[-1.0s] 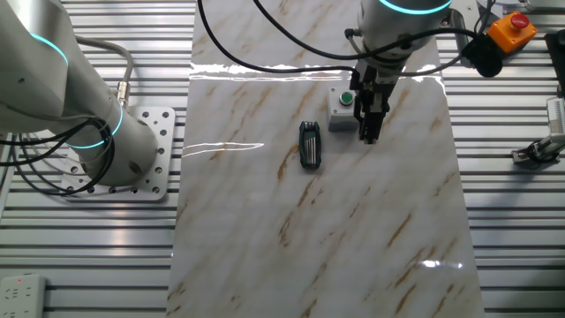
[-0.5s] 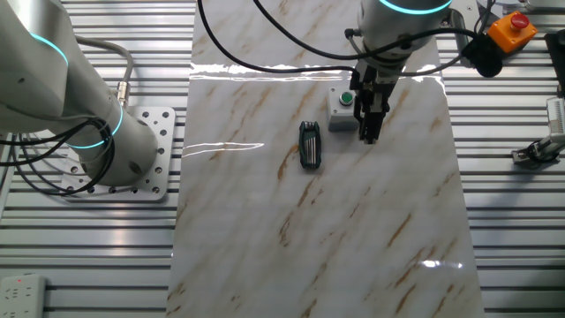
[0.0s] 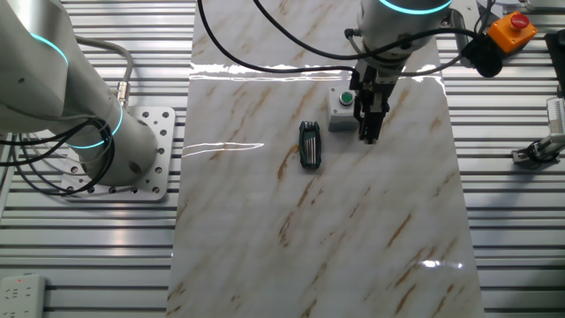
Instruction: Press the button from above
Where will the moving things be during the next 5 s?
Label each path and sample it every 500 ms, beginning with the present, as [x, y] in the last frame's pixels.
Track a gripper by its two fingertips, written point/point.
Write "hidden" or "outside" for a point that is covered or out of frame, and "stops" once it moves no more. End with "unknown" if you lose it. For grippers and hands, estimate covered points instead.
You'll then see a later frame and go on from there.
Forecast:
gripper: [359, 91]/[363, 136] [358, 92]/[361, 136] [360, 104]/[360, 128] [358, 116]/[358, 118] [360, 110]/[360, 110] [365, 108]/[365, 108] [367, 97]/[367, 97] [364, 93]/[364, 93] [352, 93]/[352, 93] [343, 96]/[343, 96] [343, 96]/[343, 96]

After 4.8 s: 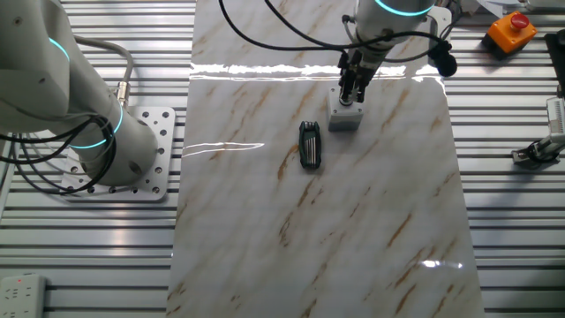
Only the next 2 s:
gripper: [343, 96]/[343, 96] [343, 97]/[343, 97] [346, 96]/[346, 96] [353, 90]/[353, 90] [352, 84]/[352, 84]

